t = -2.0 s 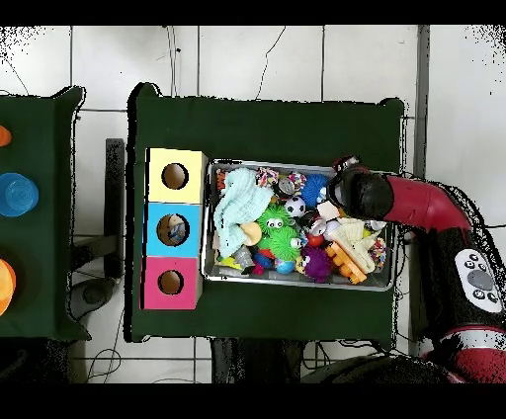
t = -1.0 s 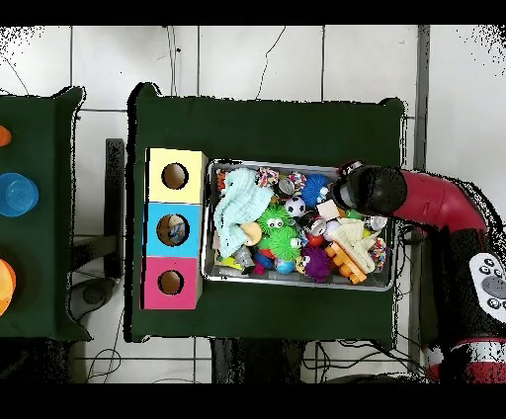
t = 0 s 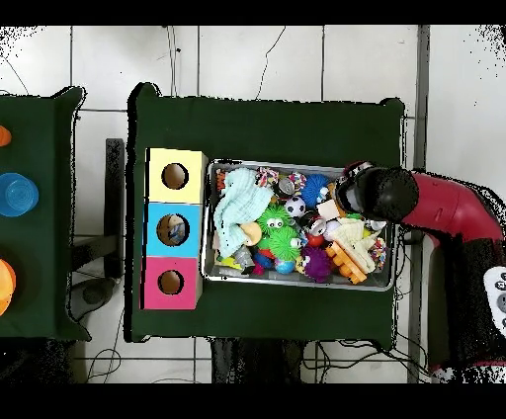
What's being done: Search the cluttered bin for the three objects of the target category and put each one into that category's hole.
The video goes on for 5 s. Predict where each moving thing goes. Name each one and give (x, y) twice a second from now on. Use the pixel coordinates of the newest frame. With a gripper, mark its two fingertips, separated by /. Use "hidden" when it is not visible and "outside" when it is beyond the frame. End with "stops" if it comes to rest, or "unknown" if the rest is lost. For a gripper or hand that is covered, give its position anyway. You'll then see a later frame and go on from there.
gripper: (357, 173)/(365, 187) (349, 186)/(357, 200) (347, 189)/(356, 203) (353, 192)/(361, 205) (361, 194)/(369, 208) (362, 197)/(370, 211) (349, 198)/(359, 211) (355, 199)/(364, 212) (390, 207)/(397, 220) (396, 208)/(402, 222) (381, 199)/(385, 213)

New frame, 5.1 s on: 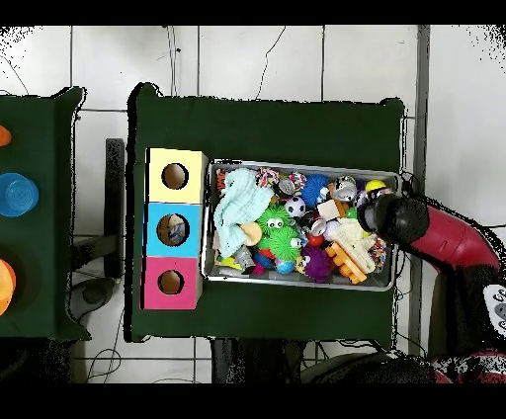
gripper: (378, 197)/(382, 211) (367, 193)/(372, 207) (362, 195)/(367, 209) (361, 196)/(365, 210) (360, 196)/(364, 210) (363, 197)/(367, 210) (363, 197)/(368, 210) (363, 197)/(368, 210) (364, 202)/(367, 208) stops

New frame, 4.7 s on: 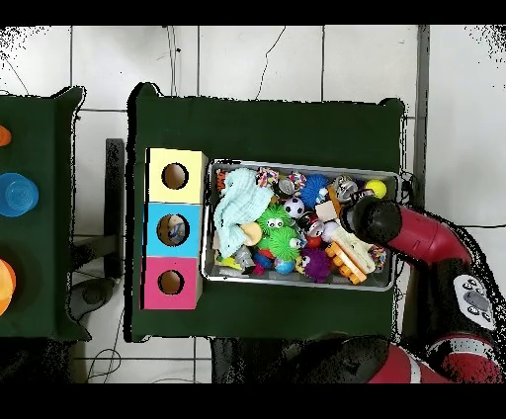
crushed silver can: (344, 188) (342, 189) (336, 188) (330, 186) (325, 185) (319, 183) (310, 183) hidden hidden hidden hidden
gripper: (365, 201)/(367, 208) (363, 201)/(365, 208) (357, 198)/(359, 205) (354, 192)/(356, 198) (347, 183)/(349, 189) (344, 180)/(346, 186) (333, 184)/(336, 190) (317, 187)/(320, 194) (309, 187)/(311, 193) (301, 189)/(304, 195) (285, 202)/(288, 209)

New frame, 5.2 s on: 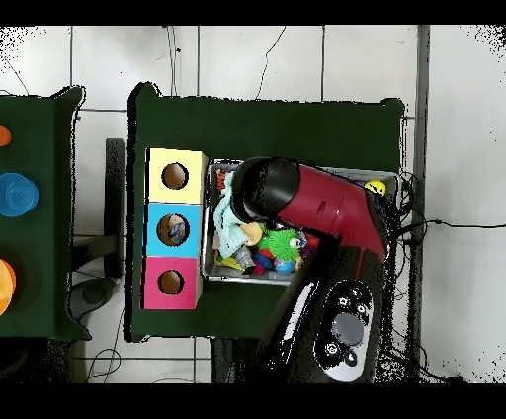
gripper: (281, 206)/(284, 212) (277, 200)/(280, 206) (266, 193)/(268, 199) (251, 187)/(252, 193) (245, 185)/(246, 192) (242, 183)/(243, 190) (237, 184)/(238, 191) (230, 172)/(231, 180) (209, 168)/(210, 175) (203, 172)/(203, 178) (204, 172)/(204, 179)

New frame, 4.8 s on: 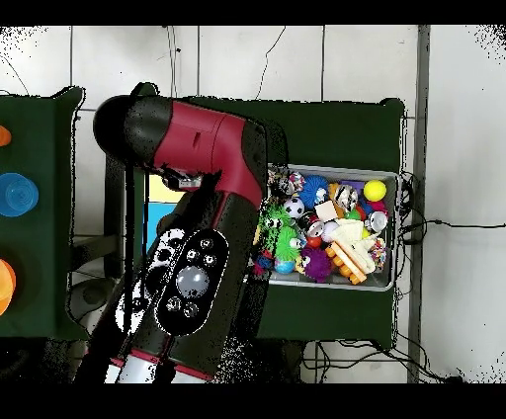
gripper: (204, 172)/(204, 179) (201, 170)/(202, 177) (190, 164)/(190, 170) (179, 165)/(180, 172) (171, 178)/(171, 185) (189, 201)/(189, 209) (212, 215)/(211, 223) (214, 221)/(213, 228) (202, 221)/(202, 228) (195, 218)/(195, 225) (190, 212)/(190, 219)

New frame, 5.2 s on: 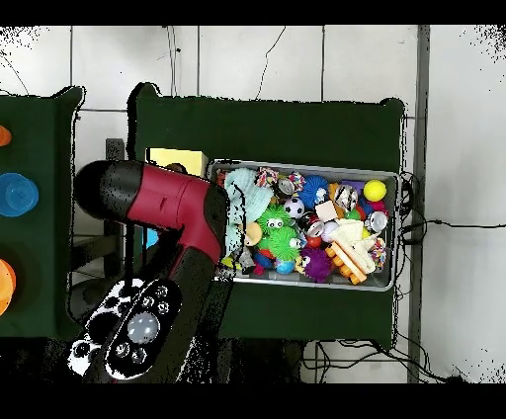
gripper: (186, 208)/(186, 215) (166, 207)/(166, 214) (168, 211)/(168, 218) (183, 220)/(182, 227) (187, 221)/(186, 228) (175, 214)/(174, 220) (174, 213)/(173, 219) (172, 213)/(172, 219) (173, 217)/(173, 223) (186, 234)/(184, 240) (192, 239)/(191, 245)

